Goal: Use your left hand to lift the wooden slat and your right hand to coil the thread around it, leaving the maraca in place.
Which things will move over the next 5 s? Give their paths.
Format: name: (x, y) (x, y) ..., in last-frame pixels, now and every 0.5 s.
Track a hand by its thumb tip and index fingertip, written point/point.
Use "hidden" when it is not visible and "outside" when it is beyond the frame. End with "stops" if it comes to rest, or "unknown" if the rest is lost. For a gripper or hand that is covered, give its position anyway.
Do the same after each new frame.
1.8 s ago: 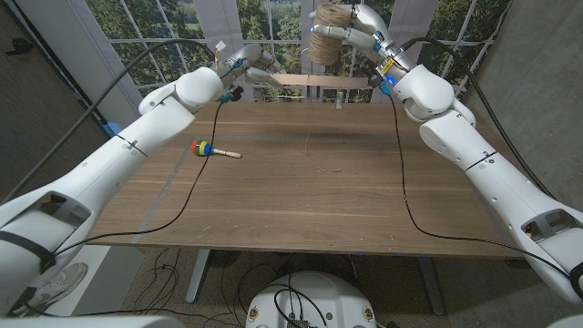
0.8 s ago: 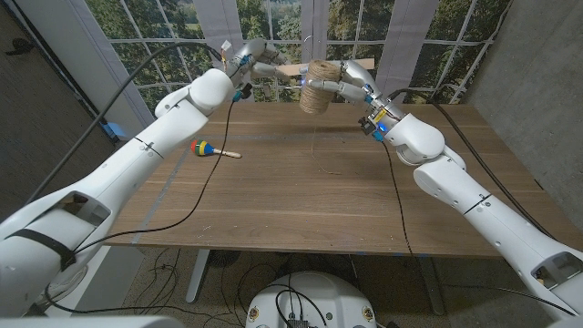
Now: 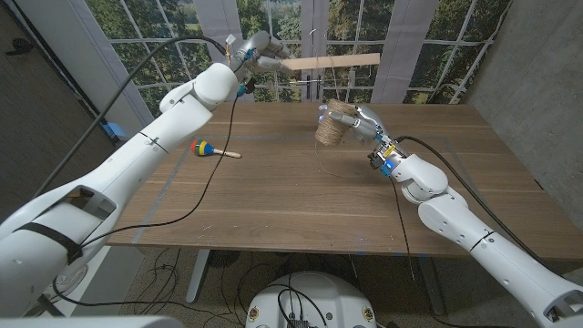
wooden slat hanger with metal clips: (317, 67) (319, 63) (322, 60) (325, 61) (327, 64) (329, 70) (328, 80) (324, 91) (321, 97) (318, 100) (316, 98)
spool of brown twine: (334, 122) (341, 131) (352, 134) (363, 129) (369, 119) (373, 108) (380, 99) (380, 86) (373, 74) (364, 67) (361, 62)
left hand: (291, 72)/(291, 56) (292, 68)/(293, 53) (296, 67)/(296, 50) (299, 69)/(299, 52) (298, 73)/(300, 56) (296, 78)/(300, 63) (294, 85)/(299, 70) (292, 93)/(297, 78) (290, 97)/(295, 82) stops
right hand: (329, 114)/(322, 108) (339, 119)/(328, 117) (355, 123)/(343, 122) (371, 117)/(355, 118) (378, 106)/(365, 108) (383, 94)/(372, 97) (388, 83)/(377, 87) (387, 68)/(376, 74) (374, 58)/(364, 64) (358, 53)/(352, 57) (349, 52)/(350, 50)

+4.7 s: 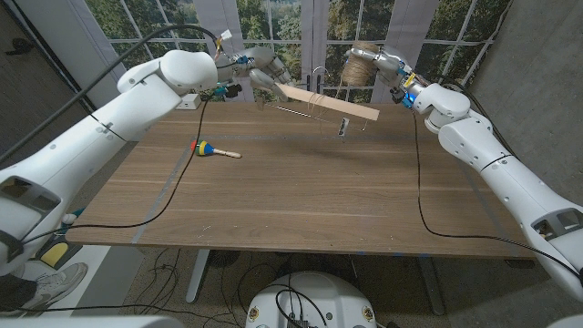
wooden slat hanger with metal clips: (317, 101) (315, 95) (313, 89) (312, 84) (312, 78) (312, 77) (313, 76) (314, 75) stops
spool of brown twine: (361, 64) (361, 61) (361, 59) (362, 56) (366, 54) (355, 49) (342, 52) (332, 74) (332, 98) (333, 122) (335, 129)
left hand: (286, 99)/(292, 85) (285, 95)/(290, 80) (284, 90)/(288, 76) (284, 86)/(286, 71) (285, 82)/(284, 66) (286, 81)/(284, 66) (287, 83)/(284, 66) (288, 82)/(288, 65) stops
right hand: (352, 51)/(347, 55) (348, 53)/(352, 47) (344, 55)/(357, 38) (342, 56)/(362, 31) (345, 55)/(366, 29) (333, 51)/(353, 23) (321, 55)/(339, 25) (314, 79)/(327, 49) (317, 102)/(324, 77) (319, 126)/(322, 105) (322, 132)/(322, 117)

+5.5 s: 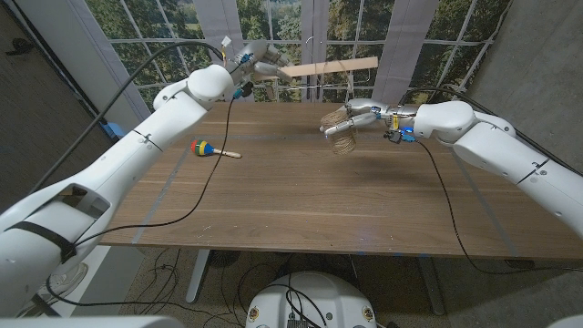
wooden slat hanger with metal clips: (315, 72) (312, 79) (311, 90) (310, 100) (309, 110) (307, 122) (305, 131) (304, 137) (303, 138) (301, 144) (298, 151)
spool of brown twine: (338, 132) (338, 132) (339, 136) (341, 139) (343, 146) (342, 152) (339, 156) (336, 160) (333, 165) (331, 169) (331, 171)
left hand: (291, 79)/(290, 64) (290, 87)/(288, 71) (289, 95)/(288, 80) (289, 103)/(289, 88) (287, 112)/(288, 98) (285, 122)/(288, 108) (284, 129)/(288, 116) (282, 136)/(287, 122) (282, 138)/(287, 125) (282, 139)/(288, 127) (284, 139)/(291, 128)
right hand: (325, 133)/(322, 125) (324, 132)/(322, 126) (325, 138)/(327, 125) (325, 143)/(332, 125) (327, 151)/(333, 130) (326, 160)/(331, 138) (322, 166)/(326, 144) (319, 171)/(323, 149) (317, 176)/(320, 153) (316, 179)/(319, 156) (316, 181)/(319, 157)

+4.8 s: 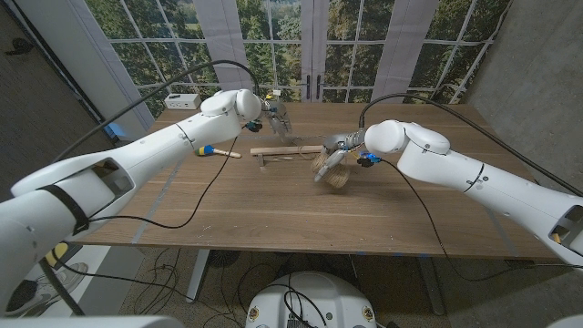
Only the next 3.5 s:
spool of brown twine: (331, 170) (331, 171) (332, 172) (328, 174) (323, 176) stops
left hand: (283, 140)/(291, 129) (285, 138)/(291, 126) (287, 136)/(291, 124) (287, 132)/(290, 119) (286, 128)/(288, 114) (285, 123)/(286, 107) (286, 112)/(279, 93) (286, 101)/(272, 80)
right hand: (315, 180)/(319, 157) (318, 182)/(320, 158) (321, 184)/(320, 160) (319, 175)/(318, 155) (316, 163)/(314, 148) (315, 150)/(314, 139) (326, 130)/(323, 122) (336, 110)/(333, 104)

